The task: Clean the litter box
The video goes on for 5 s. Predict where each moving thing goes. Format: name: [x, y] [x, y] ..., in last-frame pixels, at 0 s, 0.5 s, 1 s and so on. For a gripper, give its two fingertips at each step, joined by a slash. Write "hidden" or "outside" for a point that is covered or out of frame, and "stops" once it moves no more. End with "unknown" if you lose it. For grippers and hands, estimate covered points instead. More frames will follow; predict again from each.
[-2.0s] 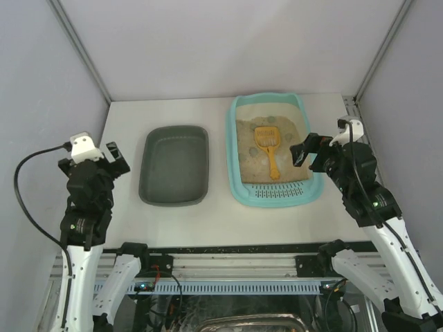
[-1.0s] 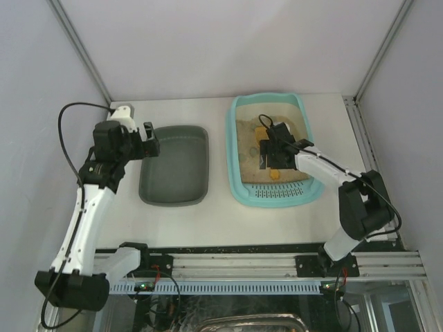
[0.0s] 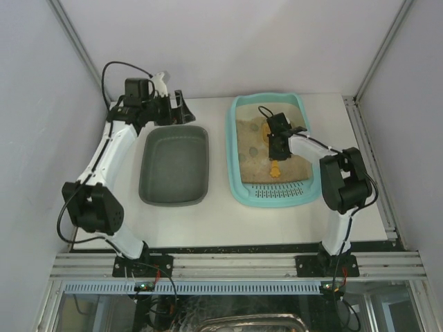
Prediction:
yellow slotted litter scoop: [274, 142] [264, 135] [256, 134] [255, 136] [254, 131] [253, 130] [256, 131] [260, 136] [263, 143] [267, 150] [264, 148]
robot's left gripper: [176, 120]/[194, 119] [219, 123]/[234, 124] [235, 120]/[250, 123] [250, 126]/[250, 127] [246, 123]/[246, 123] [247, 124]/[248, 124] [244, 124]/[249, 122] [211, 129]/[229, 118] [209, 149]/[225, 135] [185, 139]/[198, 122] [170, 136]/[185, 122]
robot's right gripper: [274, 160]/[276, 160] [268, 154]/[271, 153] [259, 154]/[262, 153] [252, 160]/[266, 157] [254, 164]/[271, 165] [249, 160]/[254, 160] [250, 160]/[252, 161] [278, 170]/[281, 171] [273, 171]/[276, 172] [265, 173]/[268, 174] [254, 171]/[256, 172]

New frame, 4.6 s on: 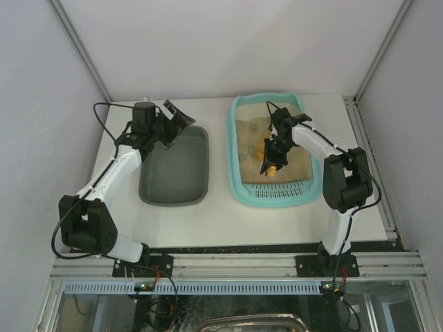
yellow slotted litter scoop: [265, 151] [263, 147] [265, 150] [274, 149] [272, 144] [241, 143] [201, 144] [192, 147] [215, 137] [238, 127] [266, 134]
grey-green litter clump: [252, 150] [253, 146] [257, 146] [266, 141] [272, 141] hidden hidden hidden hidden [150, 195] [150, 195]
robot's left gripper: [180, 137]/[193, 121] [168, 138]/[184, 125] [162, 140]/[178, 130] [153, 149]/[170, 142] [155, 154]/[172, 147] [147, 156]/[165, 150] [106, 160]/[124, 151] [102, 164]/[116, 152] [95, 163]/[113, 150] [110, 147]/[130, 139] [181, 112]/[200, 106]
robot's right gripper: [262, 174]/[265, 175] [254, 171]/[256, 172] [260, 173]/[262, 174] [265, 174]/[266, 175] [265, 166]/[265, 168] [248, 170]/[249, 171] [199, 168]/[201, 168] [201, 184]/[204, 182] [206, 174]/[208, 172] [220, 177]/[223, 175] [262, 173]/[265, 173]

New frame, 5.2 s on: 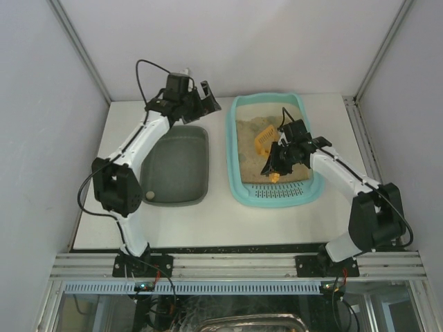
yellow slotted litter scoop: [269, 148] [263, 152] [258, 155] [256, 156] [258, 156] [265, 154] [272, 153] [275, 148] [271, 143] [255, 137] [219, 132]
grey-green litter clump: [242, 158] [242, 158] [242, 158] [242, 158] [247, 156] [256, 152] [265, 148] [270, 145] [264, 140] [249, 134] [214, 130]
robot's left gripper: [199, 116]/[218, 107] [204, 119]/[221, 106] [203, 124]/[219, 110] [200, 124]/[217, 111] [199, 124]/[216, 112] [198, 125]/[216, 113] [184, 120]/[205, 113] [142, 140]/[164, 131] [144, 147]/[165, 139] [145, 148]/[166, 140] [107, 138]/[131, 128]
robot's right gripper: [263, 174]/[266, 175] [264, 179]/[266, 180] [256, 179]/[259, 180] [257, 183]/[260, 183] [244, 181]/[246, 182] [254, 175]/[256, 177] [259, 179]/[261, 180] [259, 173]/[260, 174] [252, 167]/[252, 168] [251, 163]/[252, 164] [220, 158]/[222, 159]

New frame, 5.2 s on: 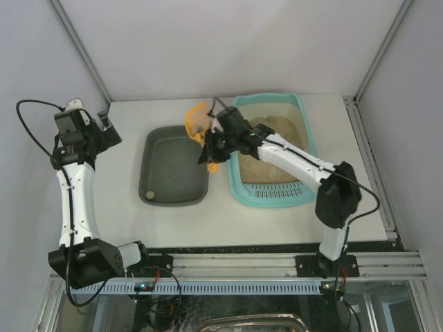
yellow slotted litter scoop: [201, 130] [179, 146] [205, 136] [261, 129] [270, 143] [268, 135] [267, 132] [263, 131] [256, 128] stops
grey-green litter clump: [197, 129] hidden [156, 154] [156, 154] [156, 154] hidden hidden hidden hidden hidden hidden
robot's left gripper: [92, 148]/[116, 136] [93, 155]/[117, 144] [97, 158]/[120, 147] [155, 119]/[176, 114] [202, 116]/[219, 104] [219, 117]/[233, 103] [219, 120]/[233, 107] [219, 123]/[233, 110] [214, 122]/[227, 109] [214, 122]/[227, 109] [212, 128]/[226, 116]
robot's right gripper: [199, 164]/[202, 164] [202, 177]/[204, 175] [206, 168]/[208, 166] [275, 159]/[278, 159] [262, 171]/[264, 172] [258, 154]/[260, 155] [258, 157]/[260, 158] [255, 154]/[258, 155] [248, 151]/[250, 152] [242, 151]/[244, 152] [247, 156]/[249, 157]

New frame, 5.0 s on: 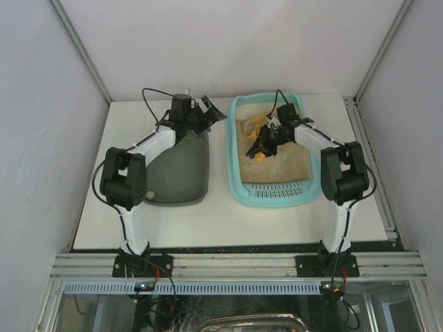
yellow slotted litter scoop: [257, 131] [270, 138] [284, 139] [282, 136] [243, 120] [196, 132] [177, 151] [191, 142] [247, 136] [262, 139] [257, 138]
grey-green litter clump: [249, 128] [262, 132] [277, 132] [274, 134] [236, 120] hidden [152, 187] [157, 185] [159, 185] hidden hidden
robot's left gripper: [211, 129]/[225, 117] [189, 126]/[207, 121] [170, 143]/[191, 141] [168, 145]/[189, 143] [128, 131]/[147, 121] [102, 147]/[117, 132] [90, 146]/[109, 133] [100, 131]/[118, 120] [154, 95]/[172, 88] [218, 99]/[232, 92] [232, 99]/[246, 94]
robot's right gripper: [248, 155]/[250, 157] [256, 169]/[258, 171] [264, 167]/[266, 167] [263, 164]/[264, 164] [239, 154]/[240, 154] [198, 172]/[200, 171] [203, 169]/[205, 167] [208, 168]/[210, 166] [249, 157]/[252, 157] [255, 165]/[257, 167] [251, 159]/[253, 160]

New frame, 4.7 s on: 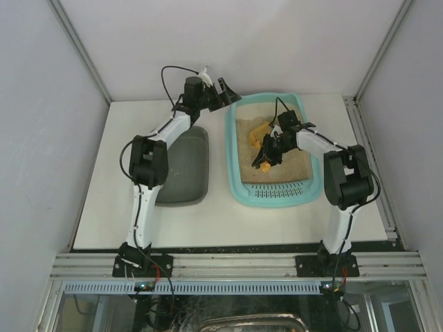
yellow slotted litter scoop: [262, 140] [255, 136] [249, 133] [250, 131] [256, 128] [264, 137] [272, 143] [268, 143] [267, 145] [244, 141] [195, 140]
grey-green litter clump: hidden hidden hidden hidden hidden [256, 128] [266, 135] [265, 137] [269, 139] [238, 140] hidden
robot's left gripper: [227, 103]/[240, 98] [235, 101]/[248, 96] [235, 102]/[249, 99] [235, 103]/[249, 99] [232, 103]/[247, 100] [203, 108]/[221, 107] [158, 128]/[182, 135] [148, 148]/[172, 155] [148, 153]/[172, 160] [123, 153]/[149, 154] [99, 162]/[124, 155]
robot's right gripper: [254, 166]/[256, 167] [248, 157]/[251, 158] [240, 158]/[243, 158] [242, 162]/[244, 163] [246, 160]/[247, 161] [252, 163]/[253, 163] [256, 167]/[256, 168] [251, 167]/[251, 168] [254, 168]/[255, 169] [236, 175]/[237, 175] [192, 171]/[195, 170]

